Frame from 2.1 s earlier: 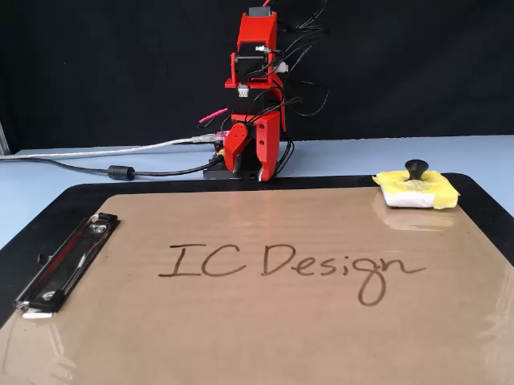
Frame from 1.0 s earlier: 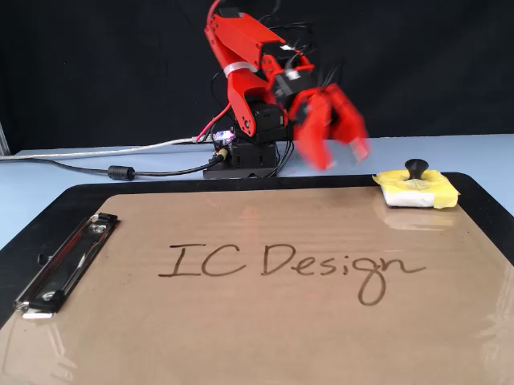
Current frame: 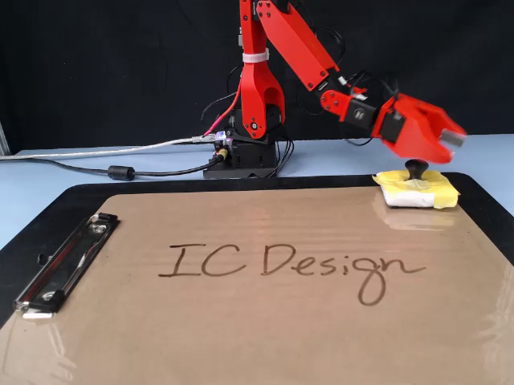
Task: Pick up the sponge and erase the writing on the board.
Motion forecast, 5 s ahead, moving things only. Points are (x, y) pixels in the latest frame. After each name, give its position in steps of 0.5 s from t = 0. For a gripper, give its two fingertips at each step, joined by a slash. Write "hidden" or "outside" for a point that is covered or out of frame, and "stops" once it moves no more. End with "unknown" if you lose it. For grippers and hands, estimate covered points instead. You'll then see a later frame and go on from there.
yellow sponge with black knob: (416, 188) (416, 188) (418, 188) (373, 202) (262, 225) (197, 217) (204, 213) (203, 225) (194, 245) (198, 233) (206, 213)
red robot gripper: (449, 160)/(464, 142) (425, 183)/(438, 168) (424, 186)/(434, 172) (375, 201)/(388, 192) (253, 223)/(276, 224) (182, 215)/(206, 220) (186, 213)/(206, 218) (179, 228)/(197, 232) (169, 249)/(187, 252) (175, 236)/(192, 239) (184, 214)/(201, 218)

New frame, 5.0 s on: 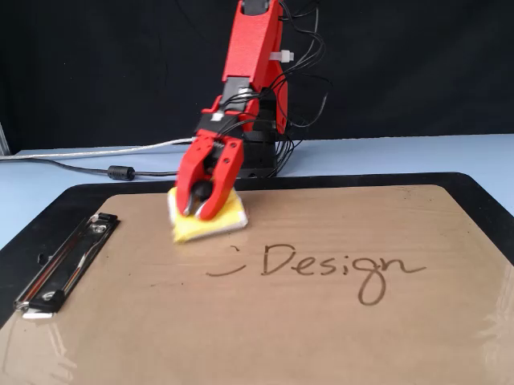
yellow sponge with black knob: (206, 213) (214, 254) (231, 246) (245, 234) (258, 226) (264, 226) (269, 229) (273, 238) (276, 247) (280, 255) (283, 258)
red robot gripper: (184, 214)/(201, 218) (191, 256)/(209, 259) (212, 249)/(230, 250) (230, 238)/(248, 239) (247, 229)/(264, 229) (255, 229)/(271, 229) (259, 233)/(276, 233) (263, 241)/(281, 241) (267, 250)/(285, 250) (271, 259)/(289, 258) (275, 264)/(293, 263)

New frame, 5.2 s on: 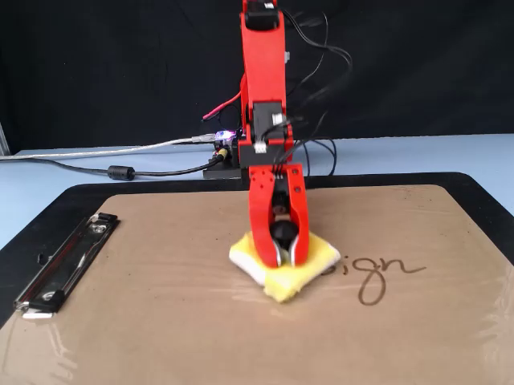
yellow sponge with black knob: (284, 260) (292, 212) (302, 209) (308, 208) (311, 207) (325, 220) (358, 251) (354, 240) (350, 229) (346, 218) (360, 232)
red robot gripper: (276, 266)/(295, 265) (289, 218)/(304, 217) (300, 216)/(317, 213) (309, 214)/(325, 210) (312, 214)/(328, 210) (327, 226)/(344, 223) (361, 257)/(380, 253) (357, 247)/(376, 242) (354, 237)/(371, 232) (351, 227)/(367, 221) (364, 239)/(383, 233)

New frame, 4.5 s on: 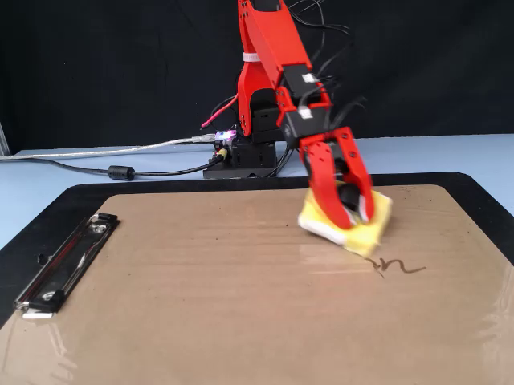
yellow sponge with black knob: (346, 218) (360, 232) (375, 243) (405, 253) (435, 262) (424, 249) (417, 232) (414, 210) (412, 189) (411, 184) (411, 184)
red robot gripper: (351, 227)/(367, 221) (364, 239)/(383, 233) (378, 248)/(399, 242) (412, 257)/(433, 251) (448, 268)/(470, 260) (437, 257)/(455, 250) (430, 238)/(450, 227) (425, 215)/(452, 197) (420, 191)/(454, 167) (352, 184)/(387, 168) (267, 182)/(303, 178)

